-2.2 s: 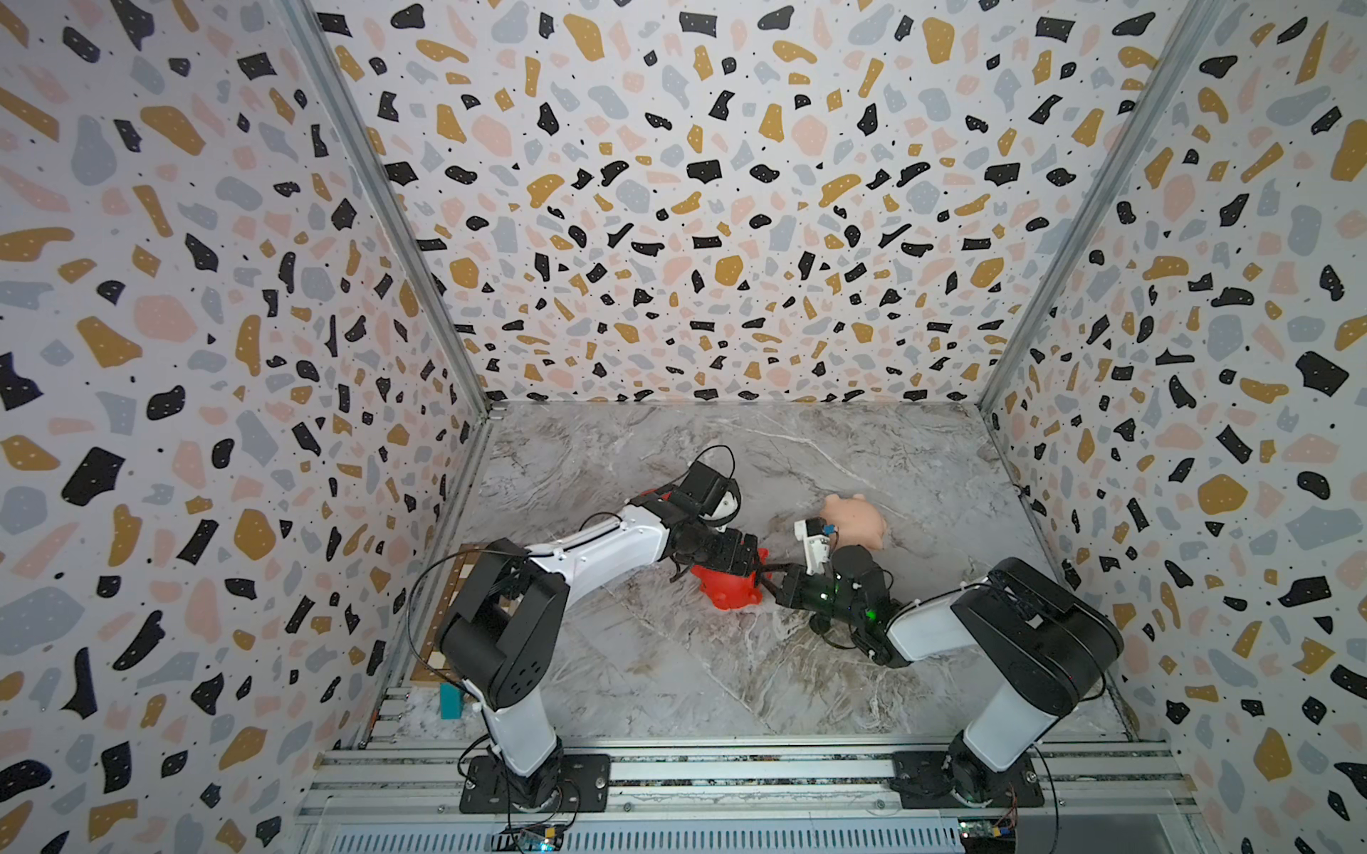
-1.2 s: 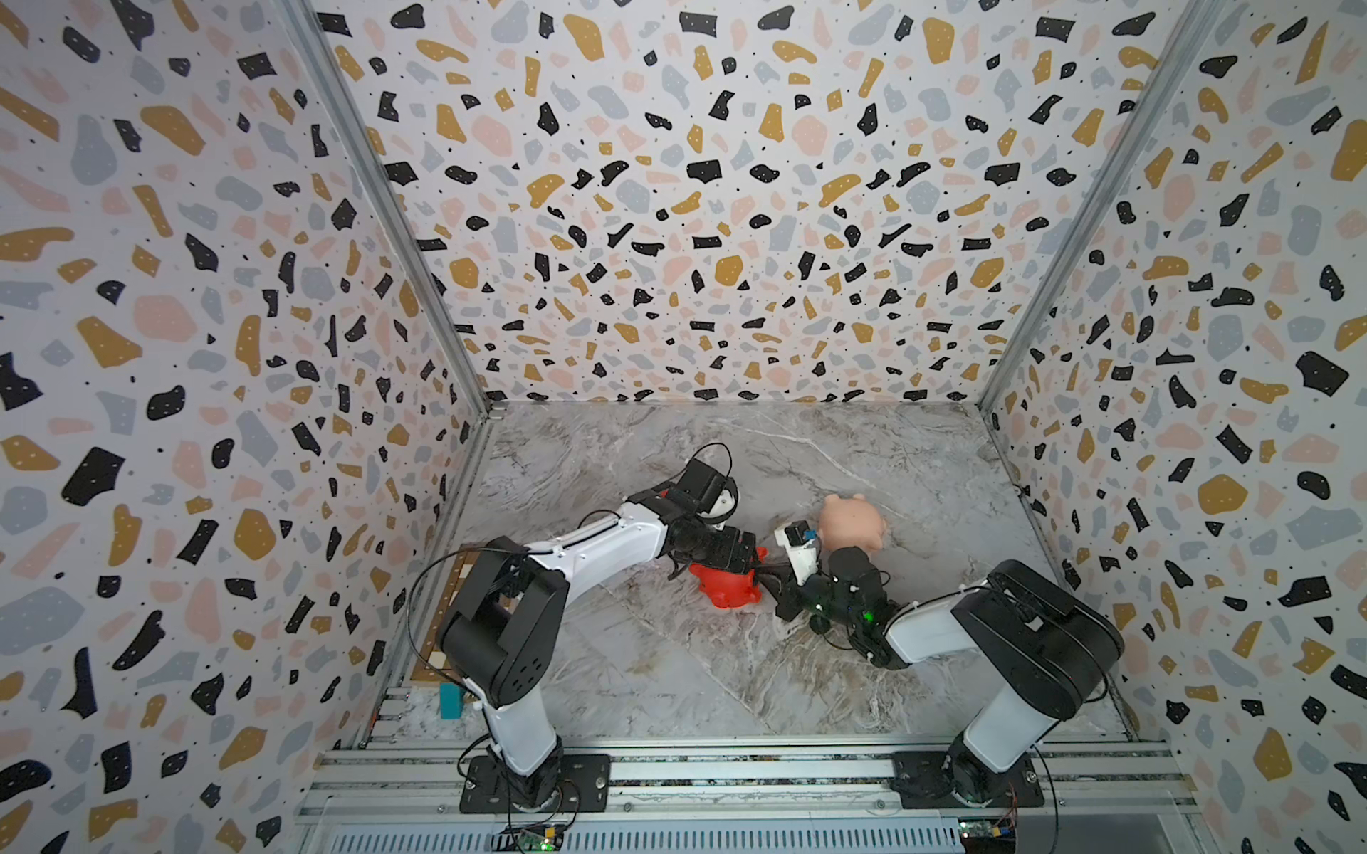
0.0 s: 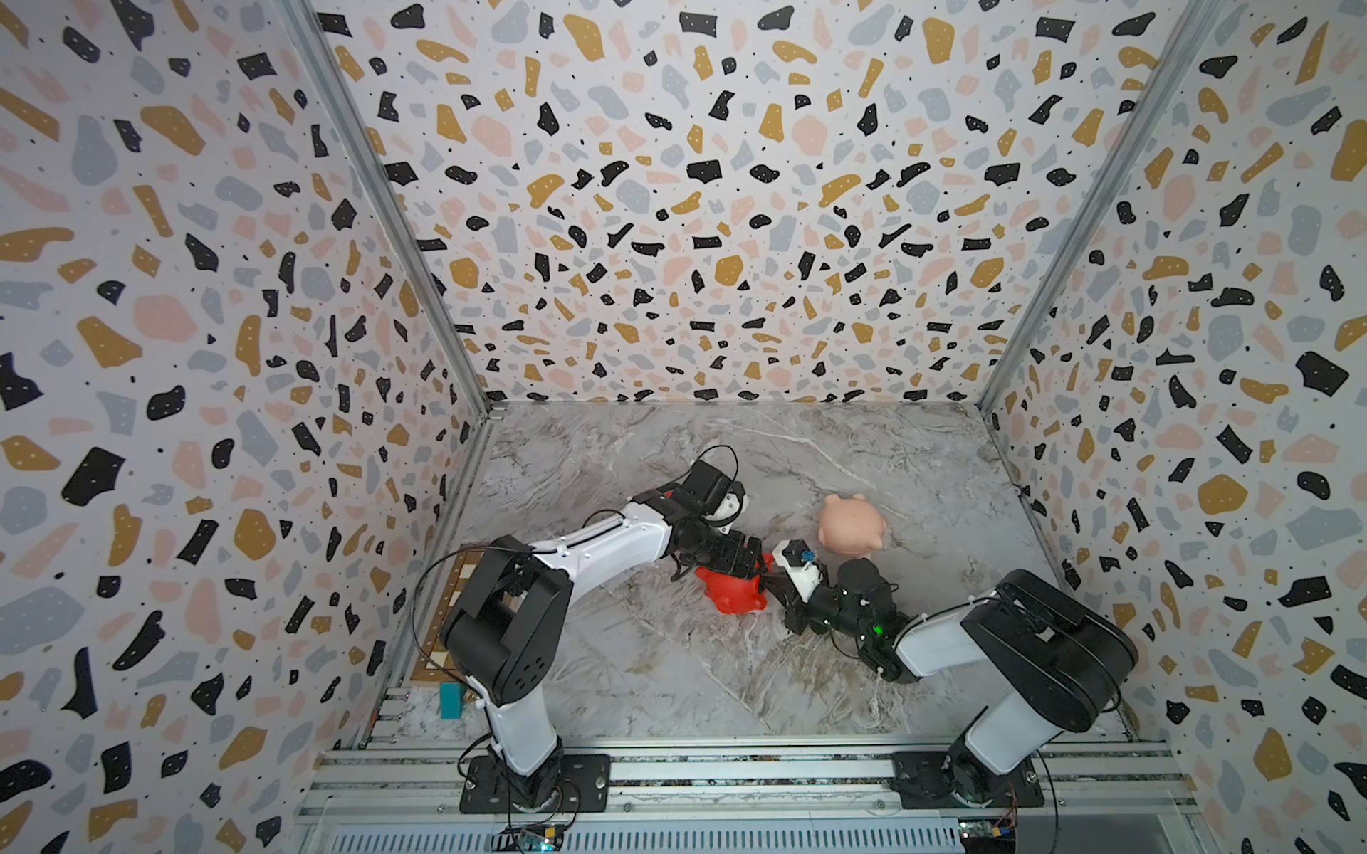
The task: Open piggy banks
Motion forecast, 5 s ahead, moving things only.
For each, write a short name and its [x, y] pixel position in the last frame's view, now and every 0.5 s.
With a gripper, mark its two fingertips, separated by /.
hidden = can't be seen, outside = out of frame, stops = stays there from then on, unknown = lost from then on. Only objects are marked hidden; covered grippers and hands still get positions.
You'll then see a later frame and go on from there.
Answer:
robot's right gripper: [760, 578]/[760, 578] [752, 582]/[752, 582] [751, 581]/[751, 581] [764, 590]/[764, 589] [766, 589]/[772, 581] [778, 582]/[784, 576] [773, 587]/[777, 588] [772, 599]/[774, 604] [781, 572]/[785, 573] [767, 604]/[775, 595] [761, 603]/[768, 594]

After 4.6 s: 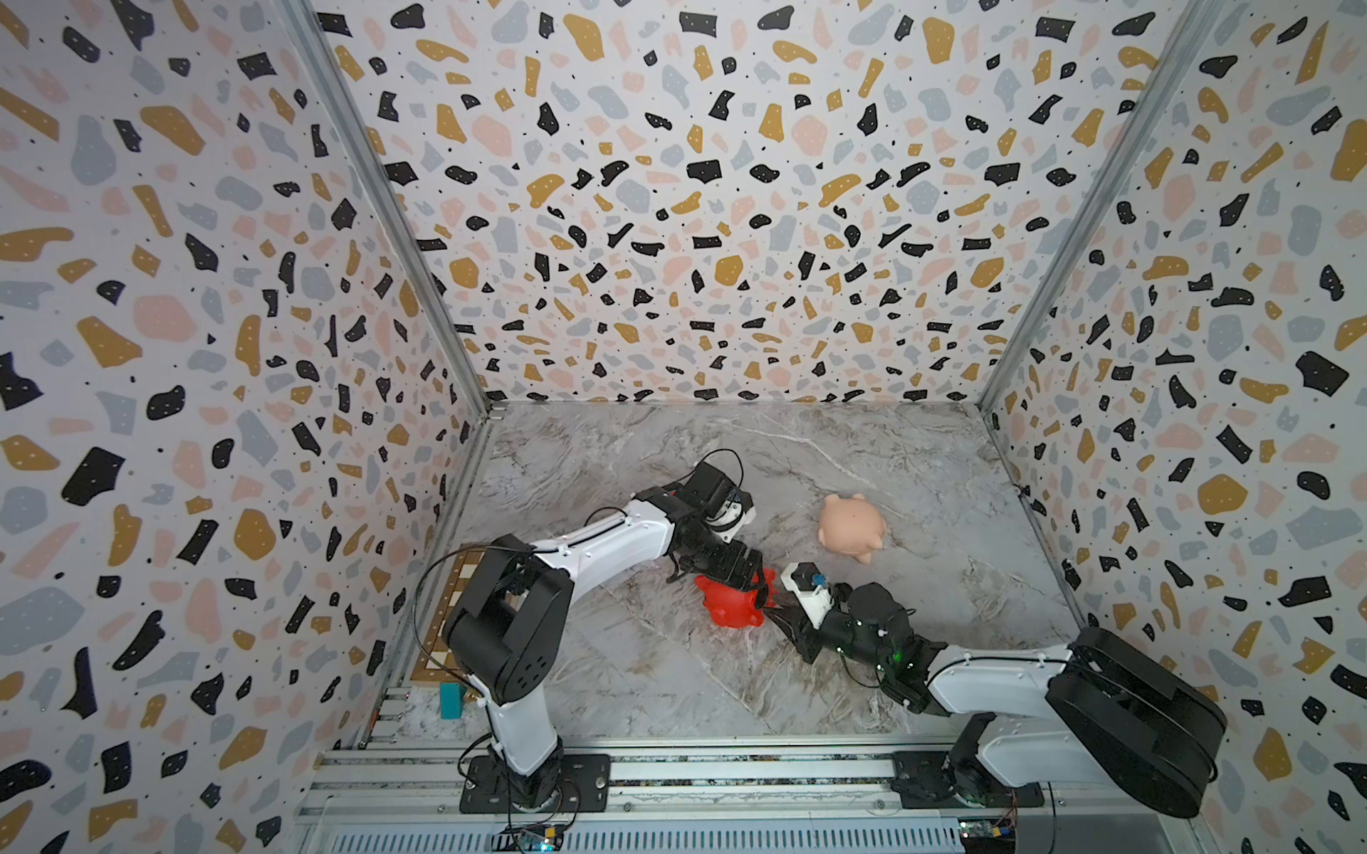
robot's right gripper: [764, 608]/[772, 598] [760, 599]/[765, 592] [755, 598]/[758, 593] [750, 592]/[750, 591] [745, 592]/[745, 591] [748, 595]/[748, 595] [756, 611]/[756, 611] [765, 603]/[773, 592] [778, 594]/[785, 590] [773, 598]/[778, 605] [766, 603]/[768, 611]

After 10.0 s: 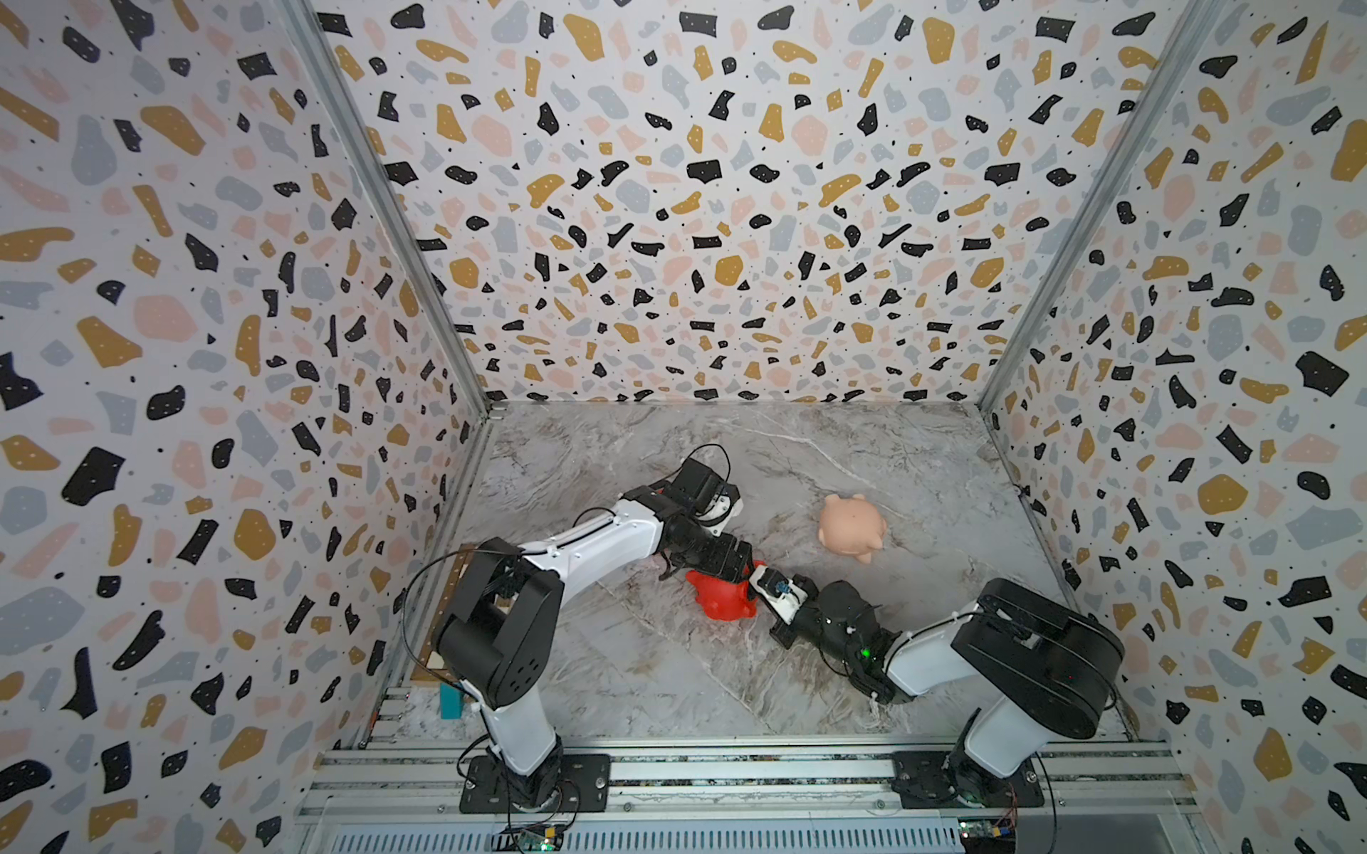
robot's right gripper: [752, 587]/[752, 587] [760, 602]/[760, 602] [758, 604]/[758, 604] [770, 590]/[771, 590] [774, 592]/[784, 588] [762, 605]/[765, 610] [763, 599]/[764, 606] [762, 590]/[763, 597] [749, 590]/[749, 596] stops

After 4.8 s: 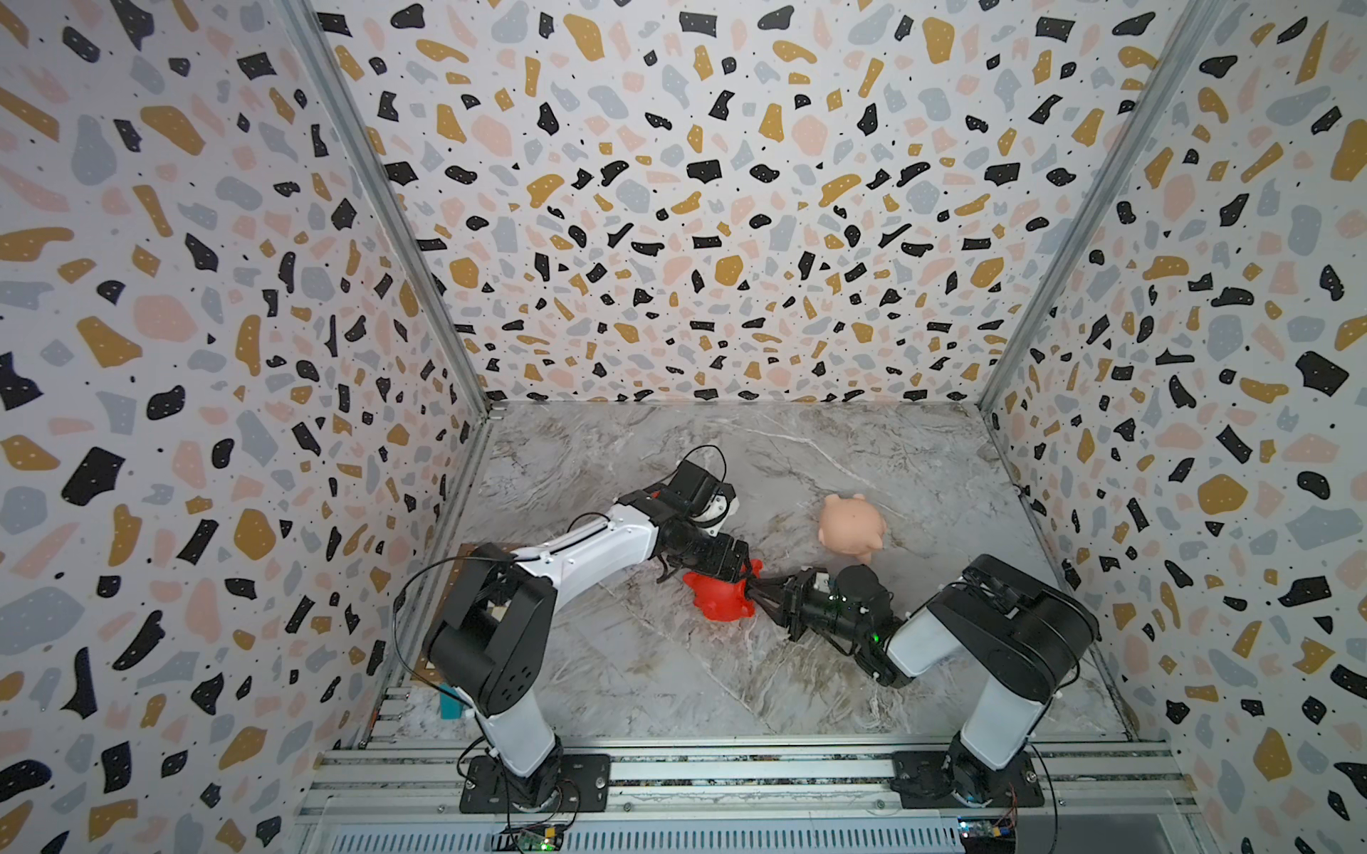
robot's right gripper: [750, 582]/[750, 592] [753, 577]/[752, 585] [750, 574]/[750, 574] [750, 567]/[750, 567] [748, 562]/[748, 562] [760, 565]/[760, 565] [769, 568]/[769, 568] [760, 566]/[763, 567] [758, 574]/[759, 574] [768, 580]/[768, 579] [772, 581]/[772, 581]

